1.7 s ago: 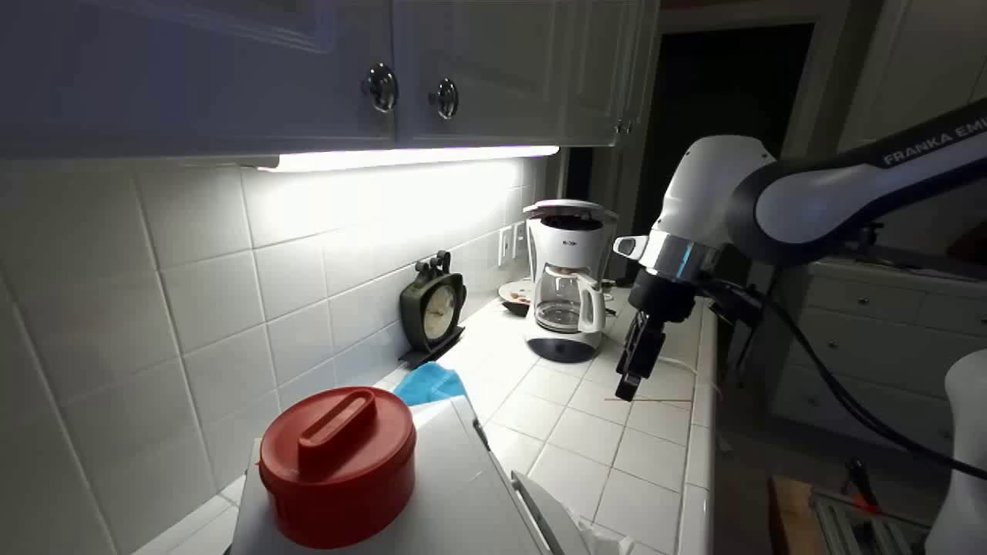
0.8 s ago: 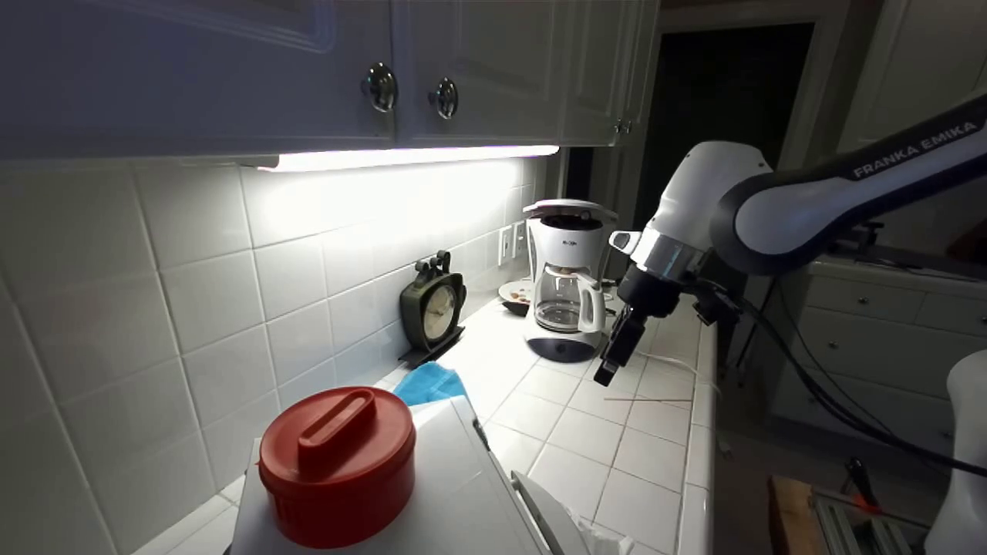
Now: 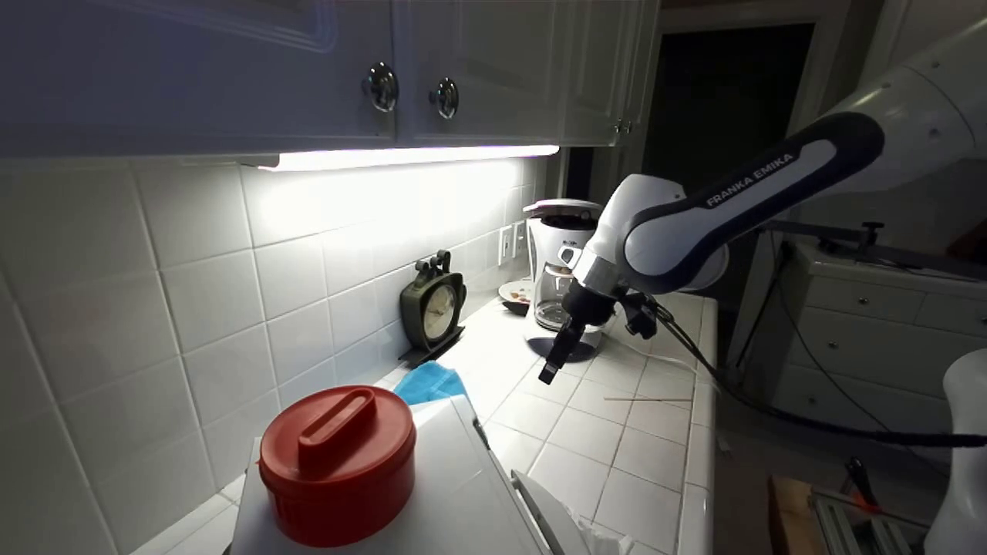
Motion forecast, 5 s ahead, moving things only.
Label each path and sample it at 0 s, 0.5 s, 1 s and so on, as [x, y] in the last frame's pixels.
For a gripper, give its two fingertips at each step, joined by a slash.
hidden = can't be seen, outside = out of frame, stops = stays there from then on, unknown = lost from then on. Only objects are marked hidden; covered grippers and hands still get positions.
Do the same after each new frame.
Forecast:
blue towel: [424, 413] [424, 413] [424, 413] [424, 413] [424, 413] [424, 413] [424, 413] [424, 413] [432, 414] [437, 415] [445, 416]
gripper: [556, 361]/[545, 381] [516, 367]/[498, 386] [512, 371]/[491, 389] [512, 386]/[482, 397] [487, 388]/[455, 399] [469, 400]/[438, 410] [455, 402]/[438, 407] [451, 403]/[440, 406] [457, 395]/[450, 398] [460, 390]/[451, 394] [455, 386]/[453, 387]

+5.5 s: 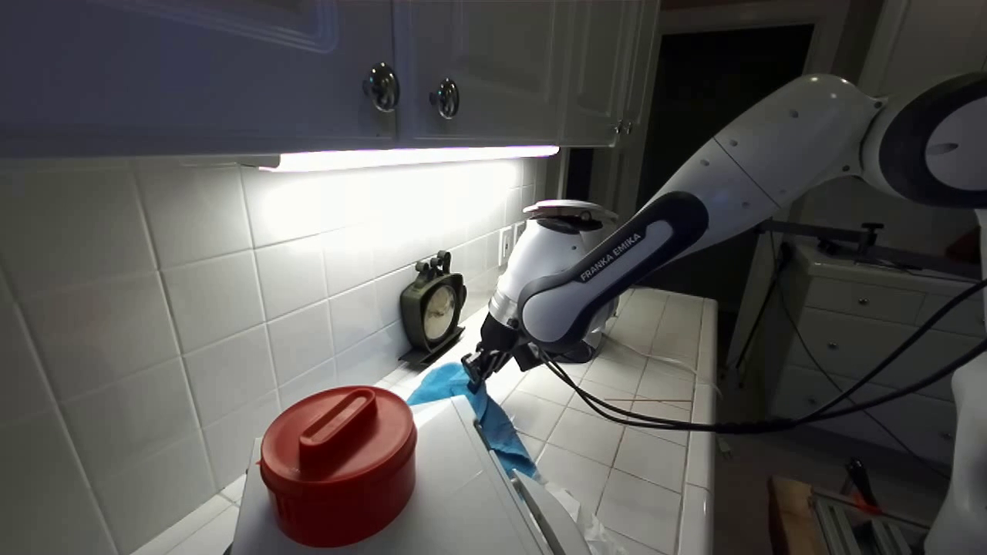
blue towel: [455, 418] [462, 422] [464, 422] [465, 422] [471, 424] [487, 427] [525, 431] [548, 433] [559, 431] stops
gripper: [475, 388]/[473, 389] [493, 408]/[489, 410] [502, 404]/[488, 411] [496, 400]/[493, 401] [512, 404]/[510, 405] [553, 403]/[552, 404] [606, 407]/[605, 407] [625, 411]/[623, 412] [638, 399]/[636, 400] [637, 388]/[628, 390] [624, 374]/[596, 381]

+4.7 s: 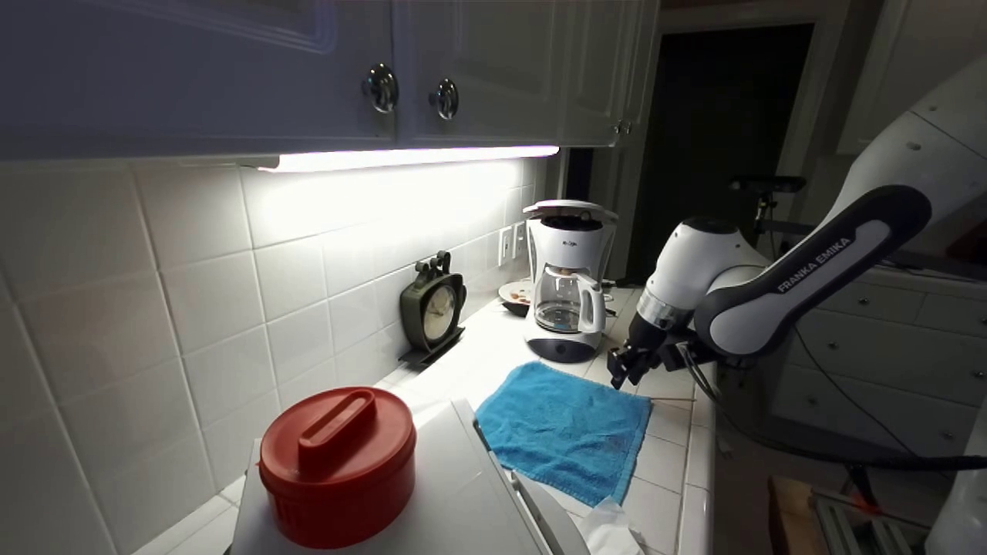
gripper: [631, 381]/[616, 385] [623, 374]/[591, 382] [606, 394]/[572, 400] [619, 419]/[588, 431] [622, 440]/[592, 457] [625, 463]/[594, 481] [626, 479]/[595, 500] [616, 491]/[598, 503] [607, 498]/[605, 499] [605, 477]/[590, 485] [604, 451]/[574, 466]

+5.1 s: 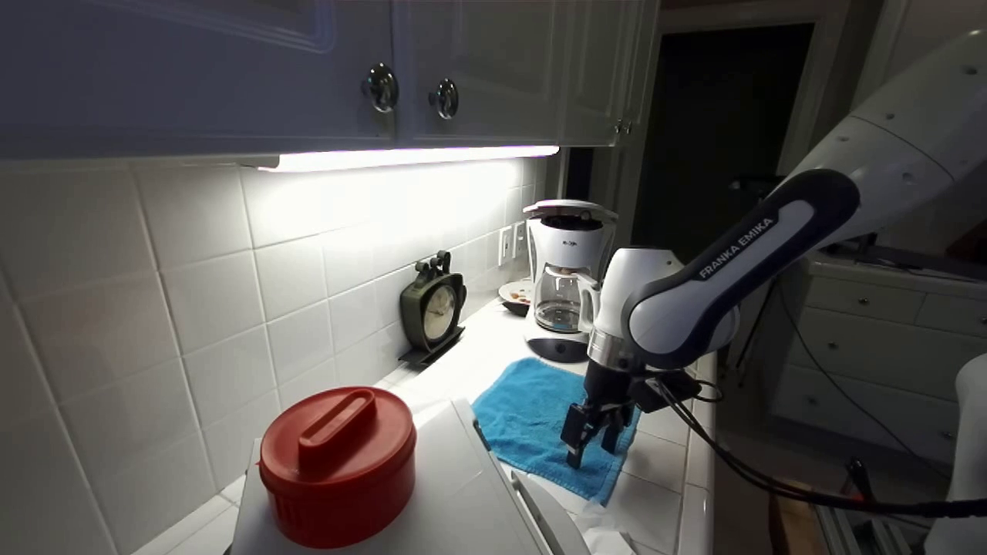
blue towel: [555, 426] [555, 424] [555, 424] [555, 424] [555, 424] [554, 425] [554, 425] [554, 426] [555, 426] [553, 417] [550, 402]
gripper: [606, 449]/[574, 464] [607, 441]/[576, 456] [604, 448]/[574, 466] [618, 465]/[588, 487] [615, 480]/[595, 496] [605, 489]/[602, 492] [603, 483]/[592, 493] [600, 479]/[574, 501] [592, 488]/[581, 499] [586, 489]/[584, 490] [579, 443]/[578, 444]

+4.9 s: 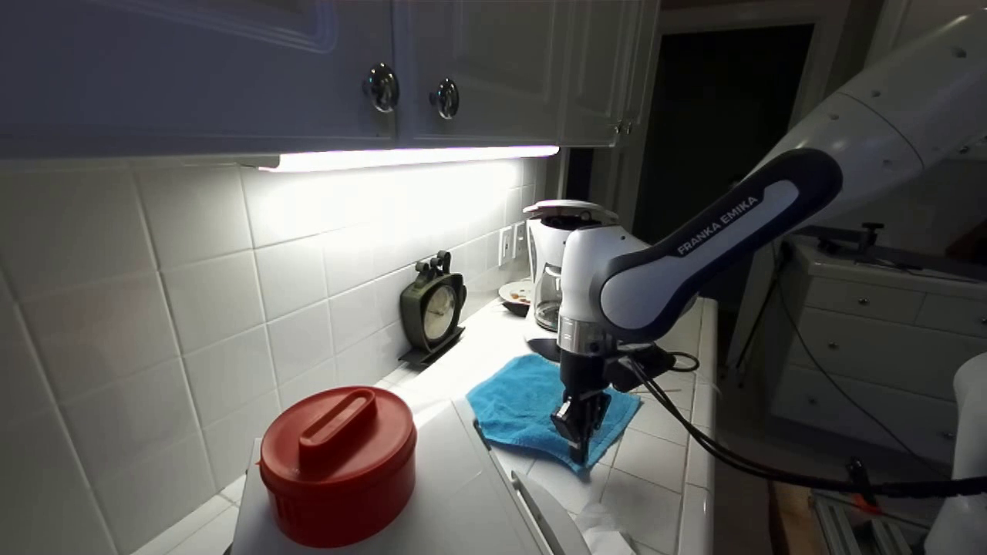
blue towel: [551, 407] [547, 392] [547, 385] [547, 378] [545, 374] [542, 373] [537, 373] [534, 373] [534, 374] stops
gripper: [580, 457]/[579, 458] [580, 413]/[578, 414] [586, 381]/[584, 382] [584, 362]/[583, 363] [578, 349]/[576, 350] [570, 348]/[569, 349] [561, 347]/[558, 348] [551, 337]/[536, 341] [540, 333]/[507, 342] [538, 362]/[509, 371] [531, 384]/[521, 388]

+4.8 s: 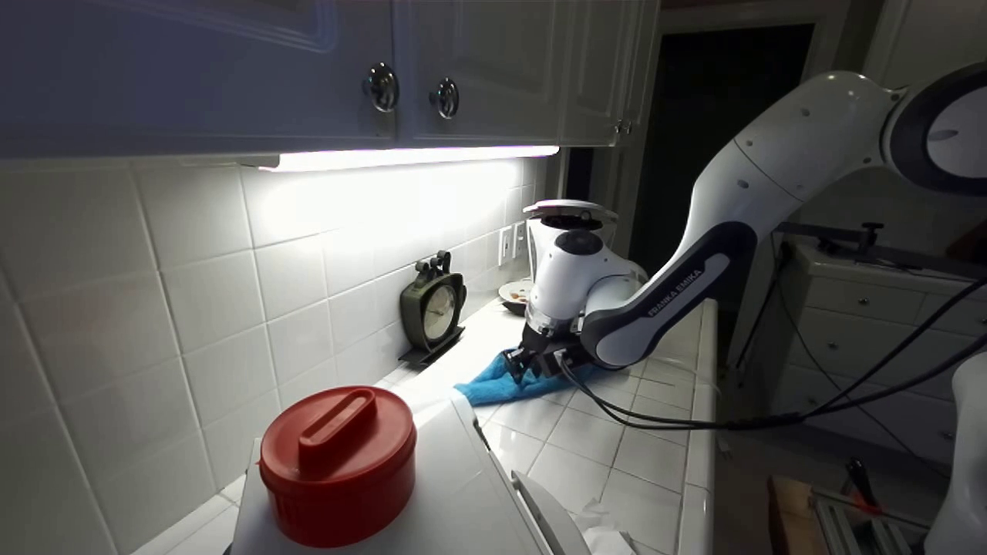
blue towel: [534, 375] [534, 392] [543, 411] [554, 420] stops
gripper: [534, 374]/[517, 380] [522, 397]/[520, 398] [531, 425]/[529, 426] [554, 430]/[549, 432] [574, 408]/[549, 418] [578, 384]/[542, 396] [566, 379]/[532, 388] [553, 379]/[536, 383] [564, 362]/[539, 368] [566, 360]/[530, 367] [554, 381]/[517, 388]

